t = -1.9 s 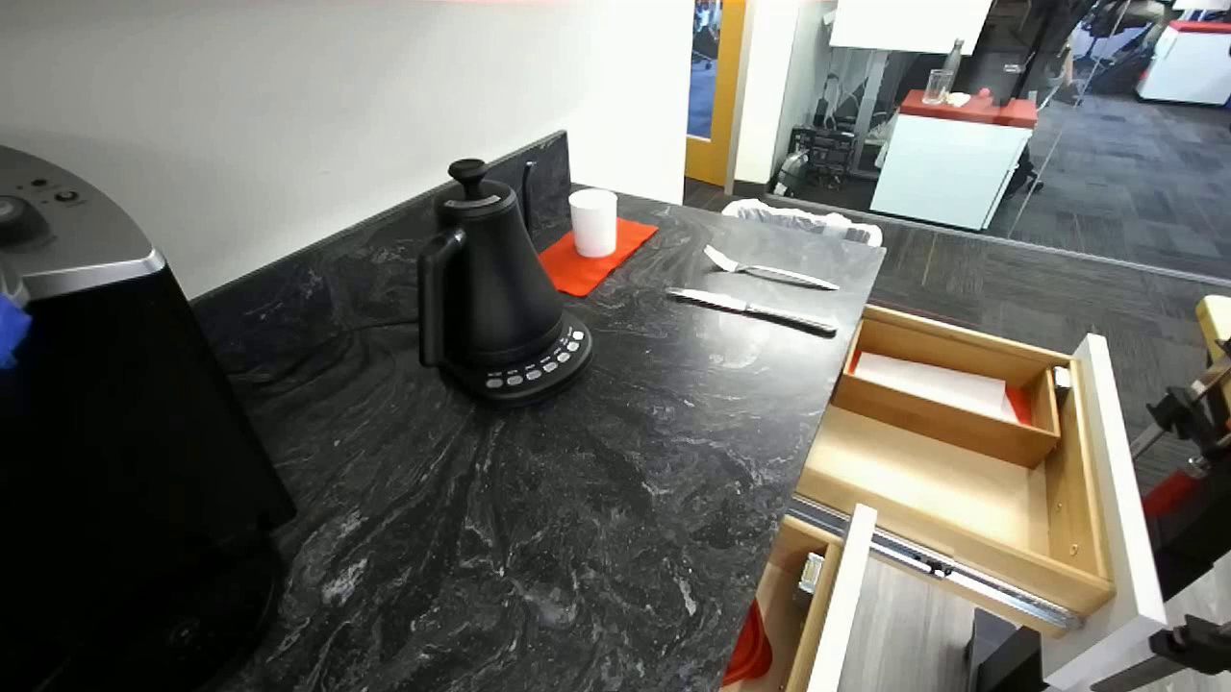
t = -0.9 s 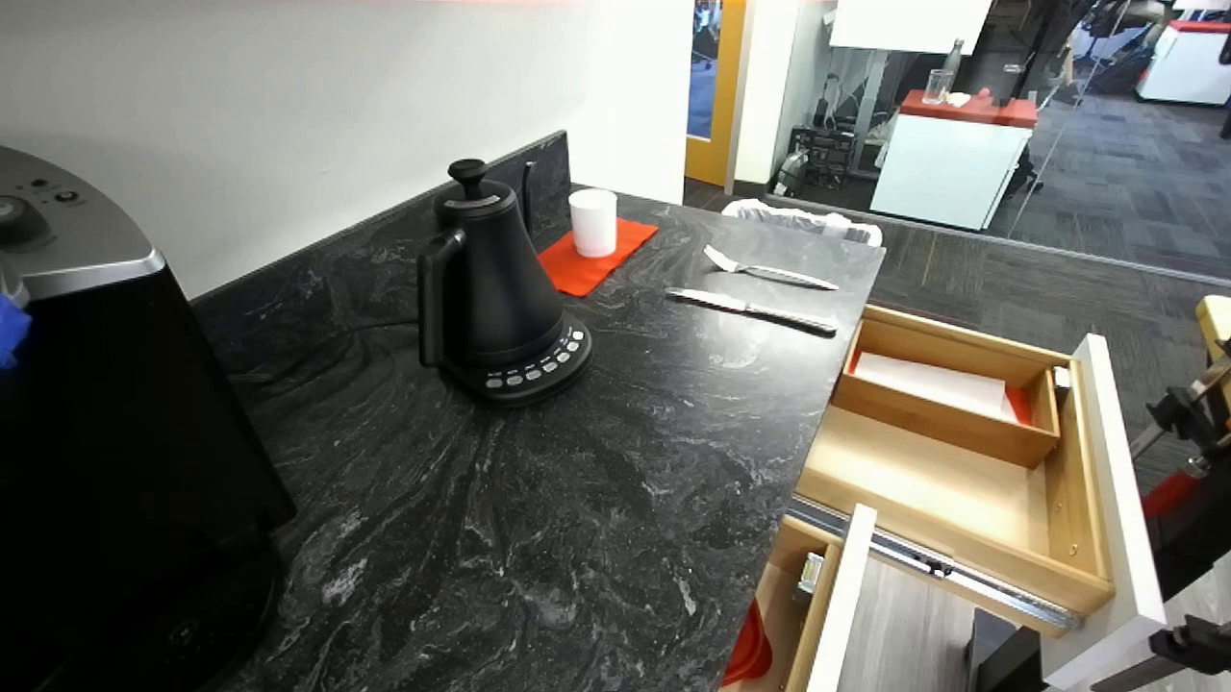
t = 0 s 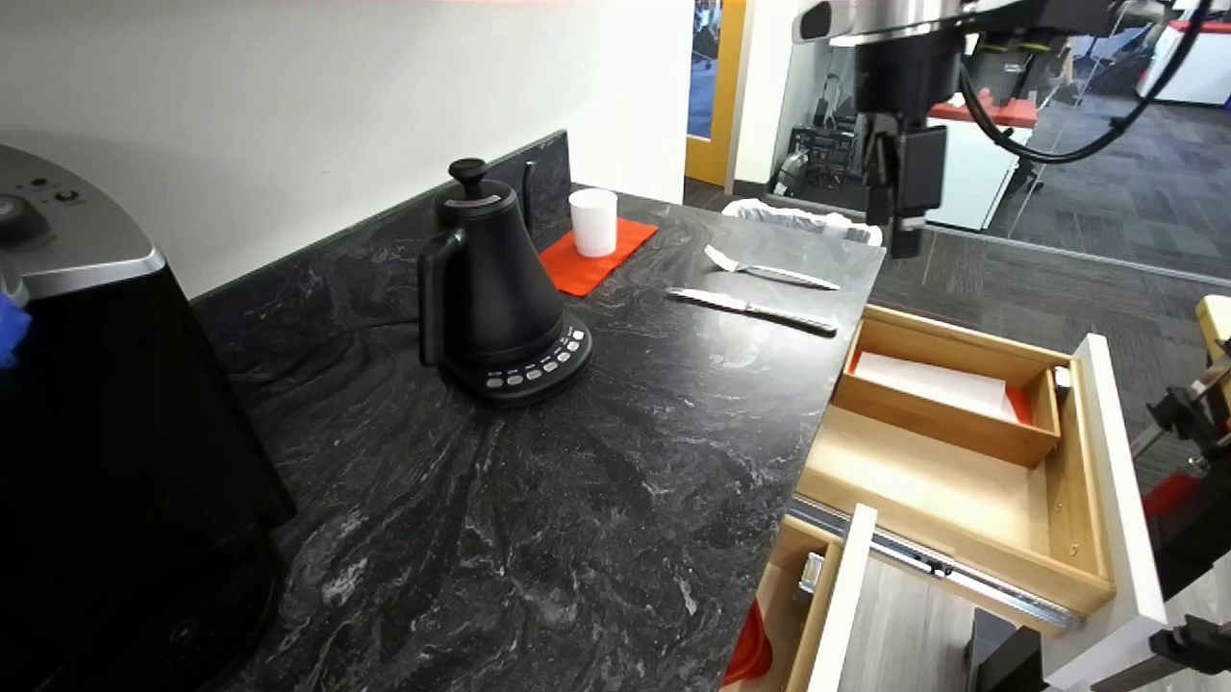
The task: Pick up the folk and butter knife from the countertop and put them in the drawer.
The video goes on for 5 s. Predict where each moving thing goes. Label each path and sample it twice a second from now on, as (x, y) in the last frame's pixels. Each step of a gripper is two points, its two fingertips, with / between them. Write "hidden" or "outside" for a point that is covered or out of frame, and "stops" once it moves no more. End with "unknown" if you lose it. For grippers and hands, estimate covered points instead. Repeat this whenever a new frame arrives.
silver butter knife: (752, 309) (752, 309) (752, 309) (752, 309) (752, 309) (752, 309) (752, 309) (752, 309) (752, 309) (754, 307) (782, 294)
gripper: (877, 226)/(902, 255) (801, 225)/(793, 249) (773, 253)/(750, 279) (770, 261)/(735, 285) (792, 276)/(755, 300) (797, 301)/(764, 329) (809, 305)/(786, 336) (810, 294)/(788, 324) (811, 304)/(794, 335) (803, 311)/(796, 327) (807, 306)/(801, 315)

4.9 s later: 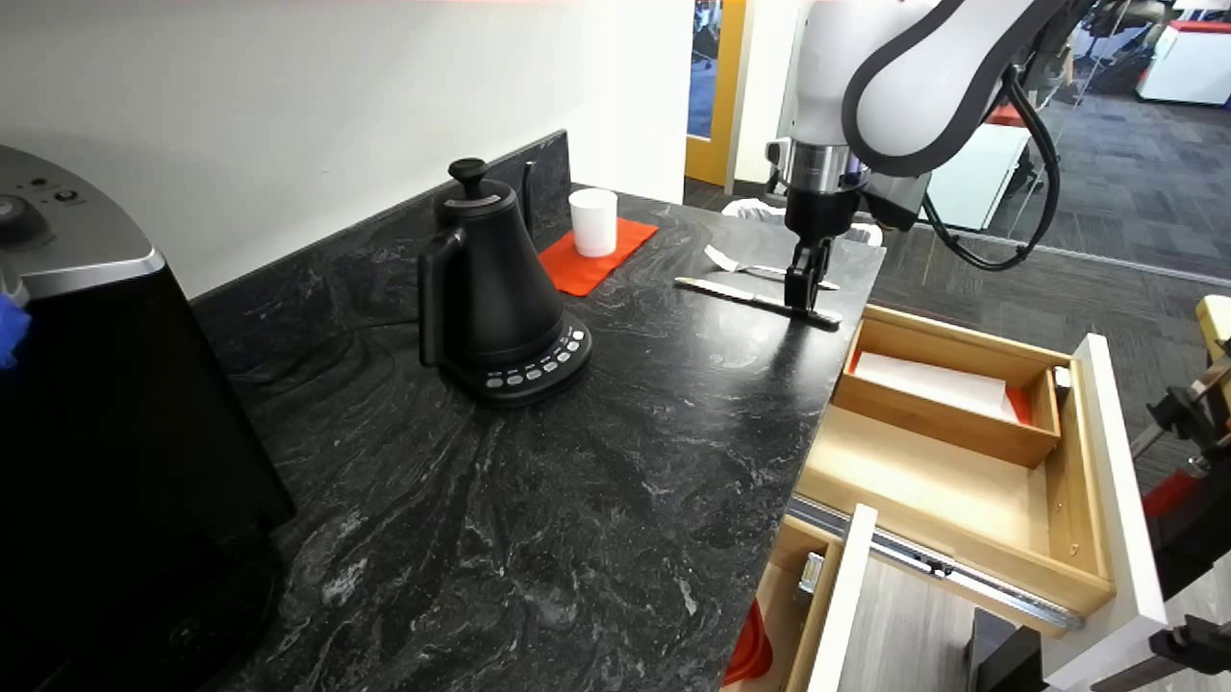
silver butter knife: (758, 302) (850, 272) (942, 243) (1032, 231) (1085, 280) (1075, 300) (1042, 303) (1012, 307) (927, 390) stops
gripper: (804, 310)/(799, 320) (838, 259)/(830, 266) (950, 219)/(941, 226) (1091, 235)/(1086, 242) (1149, 280)/(1148, 289) (1131, 297)/(1130, 307) (1098, 304)/(1097, 314) (1064, 308)/(1064, 318) (1054, 297)/(1052, 321) (985, 243)/(975, 278) (934, 215)/(923, 248)

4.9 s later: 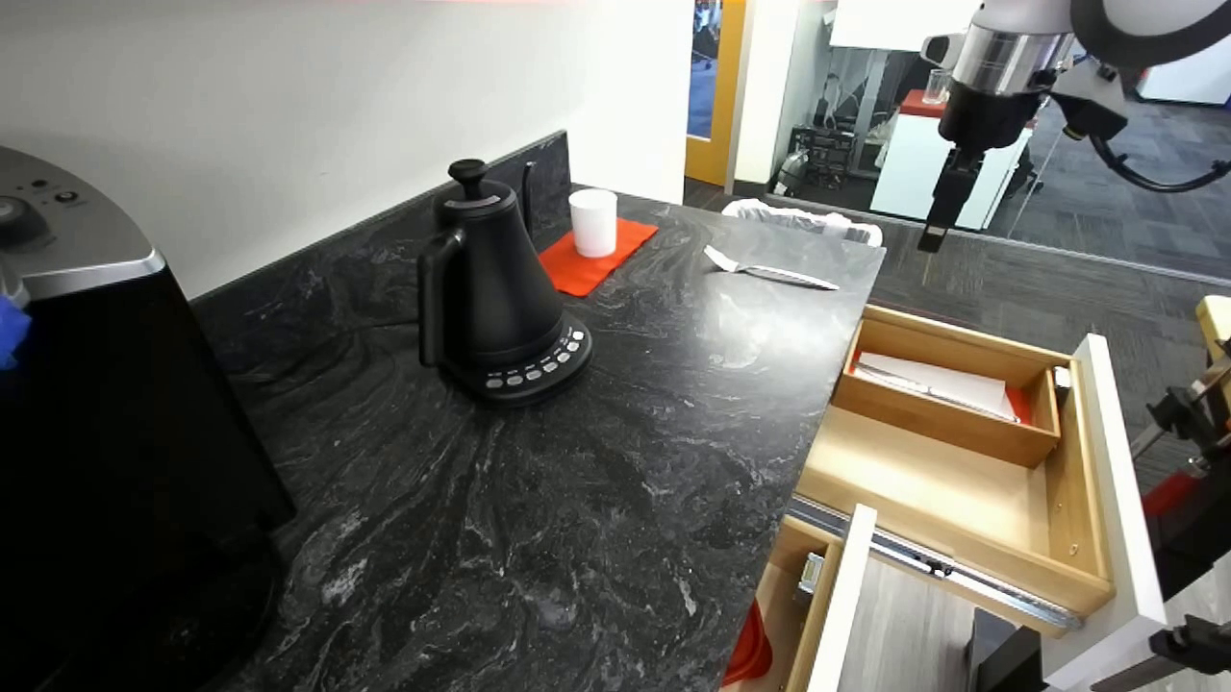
silver fork: (767, 271) (767, 271) (767, 271) (767, 271) (768, 271) (768, 269) (769, 267) (830, 255) (900, 240) (970, 226) (1062, 274)
gripper: (939, 215)/(928, 249) (878, 213)/(862, 243) (826, 212)/(806, 239) (801, 229)/(780, 257) (805, 252)/(786, 278) (800, 267)/(791, 280) (797, 274)/(794, 277) (798, 273)/(795, 276) (865, 237)/(862, 240) (994, 223)/(992, 225) (1118, 276)/(1117, 279)

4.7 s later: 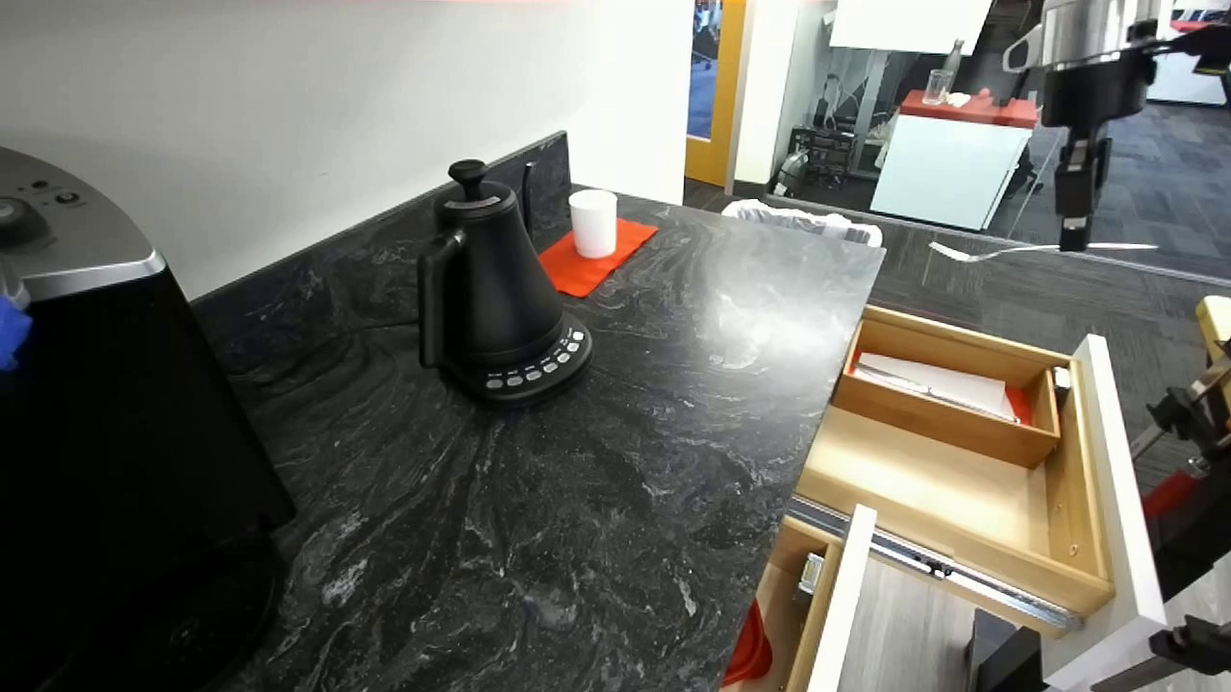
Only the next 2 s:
silver fork: (1037, 248) (1077, 295) (1023, 313) (997, 318) (981, 321)
gripper: (1072, 246)/(1070, 248) (1117, 292)/(1116, 296) (1059, 313)/(1058, 317) (1031, 324)/(1031, 328) (1013, 320)/(1012, 329)

